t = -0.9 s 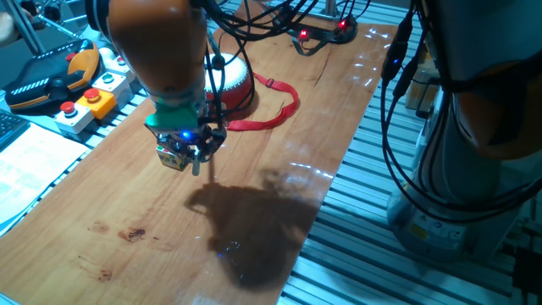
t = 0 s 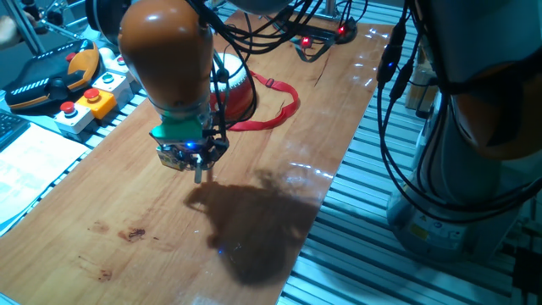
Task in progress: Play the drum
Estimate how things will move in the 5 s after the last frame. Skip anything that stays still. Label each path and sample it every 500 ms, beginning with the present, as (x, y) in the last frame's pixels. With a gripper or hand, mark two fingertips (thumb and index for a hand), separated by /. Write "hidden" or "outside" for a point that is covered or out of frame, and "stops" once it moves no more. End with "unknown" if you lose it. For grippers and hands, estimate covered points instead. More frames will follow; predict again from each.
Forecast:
white wooden drumstick: (202, 146) (203, 147) (203, 148) (204, 150) (204, 151) (205, 152) (204, 163) (196, 167) stops
human hand: (33, 20)/(38, 14) (33, 21)/(37, 15) (33, 21)/(37, 16) (33, 23)/(37, 18) (34, 24)/(37, 20) (34, 25)/(37, 21) (34, 25)/(37, 21) (32, 23)/(36, 17) (16, 7)/(23, 2) outside outside
gripper: (196, 167)/(202, 167) (197, 169)/(203, 169) (196, 169)/(203, 169) (197, 171)/(204, 171) (198, 173)/(204, 173) (199, 174)/(205, 174) (199, 174)/(206, 174) (197, 172)/(207, 173) (197, 154)/(197, 154) (204, 124)/(204, 124) (213, 98)/(213, 98)

